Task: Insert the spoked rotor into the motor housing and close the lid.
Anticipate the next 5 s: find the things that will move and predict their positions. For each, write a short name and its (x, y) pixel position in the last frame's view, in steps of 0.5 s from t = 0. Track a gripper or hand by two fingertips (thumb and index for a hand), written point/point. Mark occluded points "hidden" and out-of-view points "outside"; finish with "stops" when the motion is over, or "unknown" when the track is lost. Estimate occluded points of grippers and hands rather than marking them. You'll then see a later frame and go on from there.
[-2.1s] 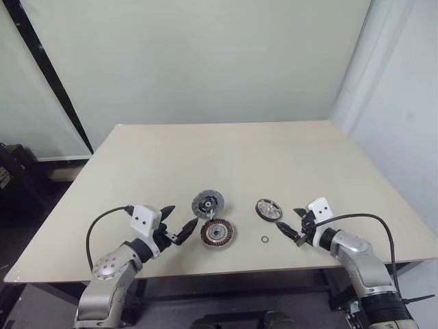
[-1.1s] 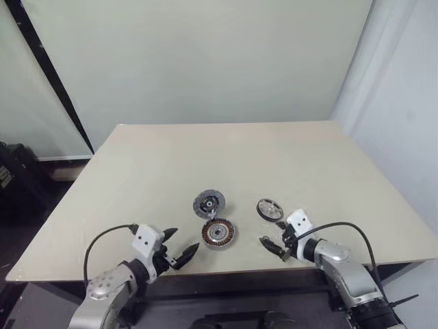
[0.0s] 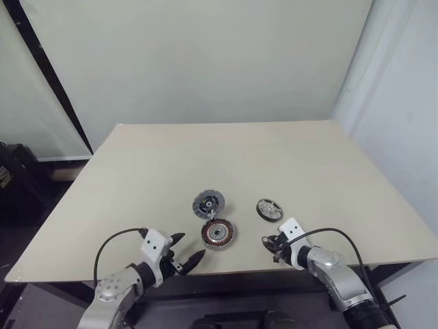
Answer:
left gripper: (185, 234)/(206, 249) (185, 234)/(205, 251) (184, 232)/(204, 248) (184, 228)/(204, 243) (179, 223)/(201, 237) (175, 220)/(197, 233) (173, 217)/(197, 229) (169, 209)/(194, 220) (169, 209)/(193, 220) (171, 214)/(195, 225) (171, 213)/(196, 225)
right gripper: (262, 241)/(267, 236) (259, 229)/(263, 225) (254, 234)/(267, 223) (252, 236)/(271, 220) (247, 236)/(266, 221) (244, 236)/(262, 221) (245, 232)/(263, 217) (253, 222)/(270, 208) (253, 222)/(272, 208) stops

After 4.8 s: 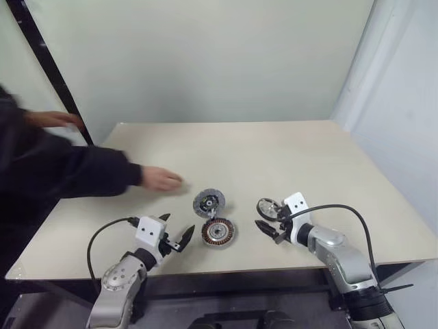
small metal ring: hidden hidden hidden hidden hidden (262, 239) (262, 239) (264, 240) (199, 173) stops
left gripper: (170, 213)/(195, 225) (172, 214)/(196, 225) (173, 213)/(197, 225) (174, 212)/(198, 225) (175, 213)/(198, 225) (176, 213)/(198, 225) (179, 218)/(201, 232) (181, 221)/(202, 236) stops
right gripper: (255, 220)/(274, 207) (257, 222)/(276, 209) (261, 227)/(279, 214) (265, 232)/(283, 218) (265, 238)/(282, 224) (263, 241)/(280, 228) (255, 245)/(273, 231) (260, 242)/(267, 235) (262, 238)/(266, 235) (259, 238)/(268, 230) (258, 240)/(270, 229)
hand on the left: (68, 125)/(83, 126) (194, 156)/(203, 149) outside outside (192, 156)/(202, 151) (192, 157)/(202, 151) (115, 152)/(130, 155) outside outside outside outside
hand on the right: (177, 180)/(183, 181) (217, 188)/(223, 188) (241, 210)/(245, 212) (264, 232)/(268, 235) (263, 235)/(267, 239) (184, 130)/(190, 130) outside outside outside outside outside

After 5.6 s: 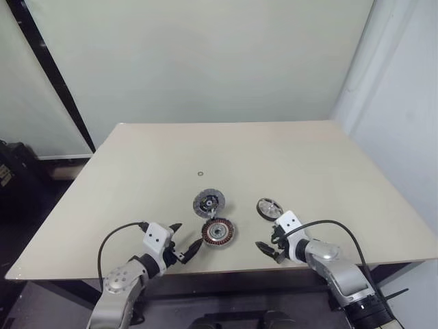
small metal ring: (201, 173) (201, 173) (201, 173) hidden hidden hidden hidden (270, 238) (268, 238) (269, 236) (237, 221)
left gripper: (182, 223)/(203, 239) (185, 224)/(206, 239) (189, 224)/(209, 241) (192, 225)/(212, 242) (193, 225)/(213, 241) (193, 225)/(213, 241) (193, 224)/(213, 241) (193, 223)/(213, 240) (192, 223)/(212, 240) (191, 221)/(209, 240) (188, 231)/(207, 248)
right gripper: (255, 242)/(272, 227) (256, 237)/(274, 223) (257, 233)/(276, 219) (257, 235)/(276, 221) (262, 244)/(280, 230) (262, 244)/(280, 231) (263, 244)/(280, 231) (261, 241)/(276, 232) (264, 239)/(271, 235) (266, 237)/(270, 233) (233, 223)/(239, 218)
hand on the left: outside outside (129, 149)/(143, 142) (190, 154)/(199, 147) (190, 154)/(198, 147) (190, 154)/(199, 147) (190, 155)/(199, 147) (188, 155)/(198, 147) (28, 154)/(38, 149) outside outside
hand on the right: outside outside (68, 164)/(79, 171) (206, 173)/(214, 171) (246, 184)/(251, 186) (223, 160)/(229, 161) (200, 136)/(207, 136) (68, 143)/(78, 149) outside outside outside

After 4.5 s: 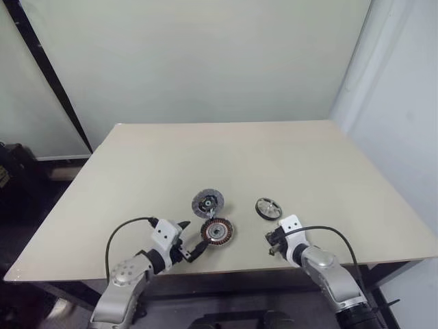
small metal ring: (269, 236) (237, 221) (221, 227) (217, 230) (216, 232) (216, 232) (217, 232) (217, 232) (217, 232) (217, 232) hidden
left gripper: (191, 221)/(209, 240) (188, 231)/(207, 248) (188, 238)/(206, 256) (187, 238)/(206, 257) (187, 238)/(206, 256) stops
right gripper: (266, 237)/(270, 233) (233, 223)/(239, 218) (219, 228)/(223, 223) (214, 231)/(219, 227) (214, 233)/(218, 229) (214, 233)/(218, 228) (214, 233)/(219, 228) (214, 234)/(218, 229) (214, 229)/(218, 225) (214, 231)/(218, 228) (214, 233)/(217, 230)

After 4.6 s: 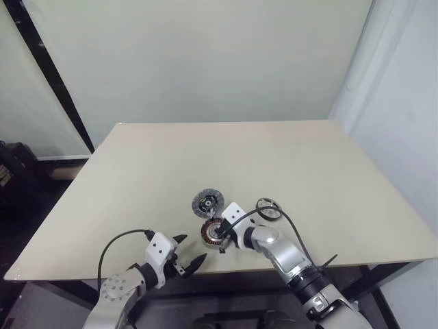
spoked rotor: (270, 210) (270, 210) (270, 210) (270, 210) (270, 210) (269, 210) (268, 209) (267, 209) (265, 208) (263, 206) (247, 209)
left gripper: (188, 235)/(207, 254) (188, 235)/(208, 253) (188, 235)/(208, 253) (188, 234)/(208, 252) (189, 231)/(208, 249) (189, 229)/(209, 247) (190, 228)/(209, 246) (191, 226)/(209, 245) (191, 225)/(209, 245) (190, 225)/(209, 244) (185, 230)/(204, 247)
right gripper: (215, 232)/(218, 229) (214, 233)/(217, 230) (213, 234)/(216, 231) (213, 231)/(217, 228) (224, 217)/(230, 212) (249, 212)/(260, 203) (261, 212)/(267, 205) (273, 211)/(274, 206) (270, 211)/(270, 207) (269, 214)/(268, 209) (255, 218)/(254, 214)

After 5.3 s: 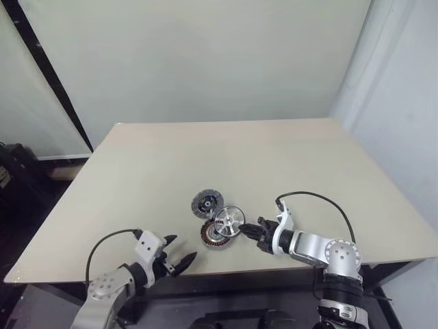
spoked rotor: (229, 221) (219, 223) (217, 226) (215, 228) (212, 229) (213, 230) (213, 230) (213, 231) stops
right gripper: (239, 229)/(239, 225) (227, 228)/(227, 225) (225, 231)/(225, 228) (224, 234)/(224, 231) (212, 234)/(213, 230) (215, 244)/(216, 240) (232, 223)/(235, 220) (231, 217)/(234, 214) (226, 216)/(229, 213) (217, 229)/(220, 226) (218, 252)/(222, 239)

